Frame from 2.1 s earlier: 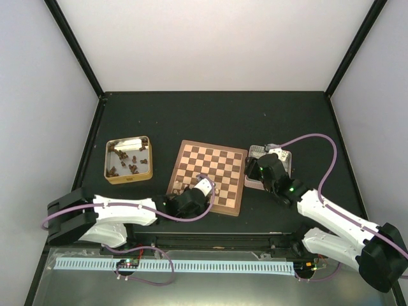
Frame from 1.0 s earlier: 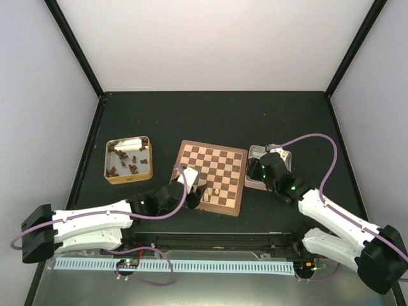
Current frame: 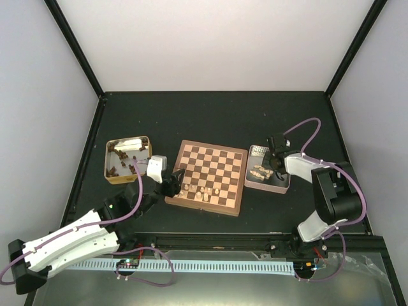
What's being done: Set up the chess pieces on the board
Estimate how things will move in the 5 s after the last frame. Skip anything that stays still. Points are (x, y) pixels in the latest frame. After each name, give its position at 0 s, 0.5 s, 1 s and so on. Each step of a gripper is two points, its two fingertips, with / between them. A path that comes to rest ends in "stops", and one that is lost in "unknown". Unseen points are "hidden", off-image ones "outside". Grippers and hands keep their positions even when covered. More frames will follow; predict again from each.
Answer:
light wooden pawn: hidden hidden hidden (241, 153) (214, 162) (208, 163) (206, 164) (205, 163) (205, 163) (205, 163) (205, 158)
left gripper: (180, 170)/(186, 170) (180, 170)/(186, 170) (185, 171)/(191, 172) (199, 164)/(203, 167) (210, 159)/(209, 166) (212, 158)/(209, 164) (211, 157)/(208, 163) (209, 157)/(206, 162) (208, 156)/(206, 161) (208, 154)/(206, 159) (208, 150)/(206, 157)
right gripper: (265, 161)/(265, 168) (264, 160)/(263, 166) (263, 158)/(262, 163) (241, 152)/(241, 156) (214, 160)/(214, 164) (208, 162)/(208, 166) (206, 163)/(206, 167) (205, 163)/(204, 166) (208, 159)/(205, 165) (213, 154)/(206, 161) (206, 155)/(206, 159)

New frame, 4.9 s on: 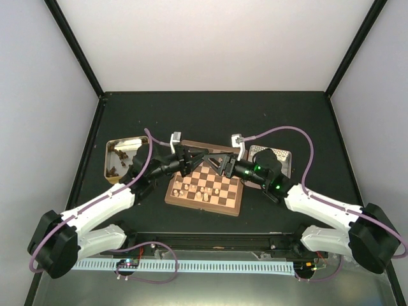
light wooden pawn: (205, 158) (205, 157) (205, 156) (207, 161) hidden hidden hidden hidden hidden hidden (224, 193)
left gripper: (208, 150)/(206, 157) (208, 149)/(205, 157) (208, 149)/(205, 157) (201, 150)/(198, 160) (175, 151)/(175, 159) (160, 162)/(161, 168) (155, 166)/(156, 171) stops
right gripper: (207, 155)/(206, 159) (206, 155)/(205, 159) (207, 156)/(206, 159) (209, 161)/(208, 164) (226, 183)/(228, 188) (223, 190)/(226, 196) (218, 191)/(222, 196) (217, 190)/(222, 196) (216, 189)/(222, 195) (224, 180)/(228, 188) (244, 166)/(246, 174)

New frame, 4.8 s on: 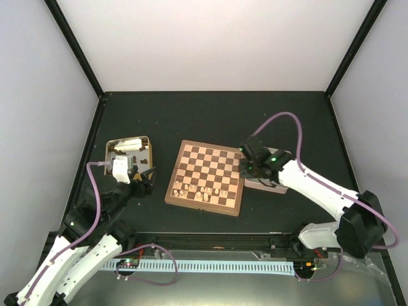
light wooden bishop: hidden hidden (260, 170) (260, 170) (260, 170) (260, 170) (252, 164) (242, 156) (222, 158) (203, 170) (200, 173)
left gripper: (155, 166)/(156, 171) (156, 166)/(158, 171) (157, 166)/(159, 171) (157, 166)/(159, 171) (157, 166)/(159, 171) (157, 166)/(159, 171) (168, 166)/(169, 170) (182, 165)/(183, 169) (195, 166)/(196, 169) (201, 168)/(201, 172) (201, 169)/(201, 172)
right gripper: (241, 165)/(242, 175) (249, 167)/(253, 172) (256, 168)/(263, 170) (257, 168)/(263, 170) (257, 168)/(263, 170) (257, 168)/(262, 170) (250, 162)/(253, 165) (241, 155)/(241, 158) (223, 157)/(221, 161) (204, 169)/(202, 173) (201, 172)/(200, 177)

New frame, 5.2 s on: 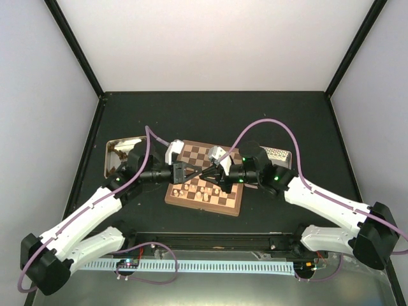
light wooden bishop: (200, 173) (201, 175) (203, 179) (215, 192) hidden hidden hidden hidden hidden hidden (191, 195)
left gripper: (201, 169)/(201, 172) (202, 170)/(202, 173) (203, 173)/(204, 176) (215, 186)/(217, 189) (205, 195)/(206, 199) (190, 197)/(192, 201) (189, 195)/(191, 199) (190, 193)/(192, 198) (190, 193)/(193, 198) (189, 190)/(192, 195) (186, 177)/(191, 179)
right gripper: (201, 172)/(200, 177) (212, 166)/(211, 176) (235, 155)/(239, 174) (252, 159)/(249, 175) (254, 159)/(250, 174) (253, 160)/(249, 175) (252, 160)/(249, 175) (252, 161)/(249, 175) (252, 161)/(249, 176) (253, 161)/(250, 176) (261, 162)/(257, 177)

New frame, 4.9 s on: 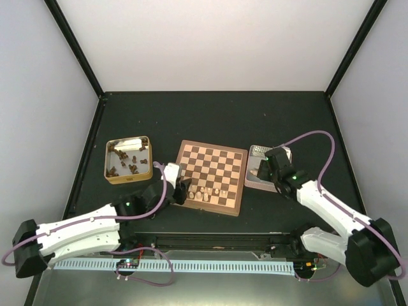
light wooden bishop: hidden hidden hidden hidden hidden hidden (268, 166) hidden (221, 167) (208, 169) (205, 170)
left gripper: (187, 178)/(192, 180) (182, 172)/(186, 172) (181, 171)/(186, 172) (181, 171)/(186, 172) (181, 171)/(186, 172) (182, 171)/(186, 172) (182, 171)/(187, 172) (186, 170)/(192, 172) (194, 163)/(208, 173) (201, 167)/(212, 175) (203, 168)/(207, 172)
right gripper: (261, 162)/(258, 177) (259, 164)/(257, 176) (258, 165)/(257, 174) (258, 165)/(257, 172) (261, 164)/(261, 169) (262, 162)/(264, 166) (262, 160)/(265, 163) (254, 151)/(255, 156) (222, 160)/(224, 165) (207, 164)/(210, 169) (205, 165)/(207, 170)

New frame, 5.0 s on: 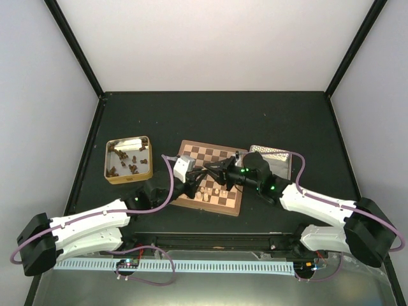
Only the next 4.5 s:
light wooden bishop: (205, 170) (204, 168) (211, 180) hidden hidden hidden hidden (214, 199) stops
left gripper: (203, 168)/(207, 171) (202, 168)/(205, 171) (208, 179)/(210, 183) (216, 192)/(218, 196) (213, 200)/(217, 202) (213, 201)/(217, 204) (213, 199)/(218, 202) (214, 197)/(220, 200) (199, 171)/(204, 174) (188, 151)/(192, 154)
right gripper: (205, 165)/(207, 170) (207, 160)/(210, 166) (239, 157)/(241, 173) (261, 159)/(260, 177) (267, 159)/(264, 177) (268, 159)/(265, 177) (269, 160)/(266, 178) (270, 161)/(267, 179) (267, 163)/(264, 180) (263, 163)/(260, 177)

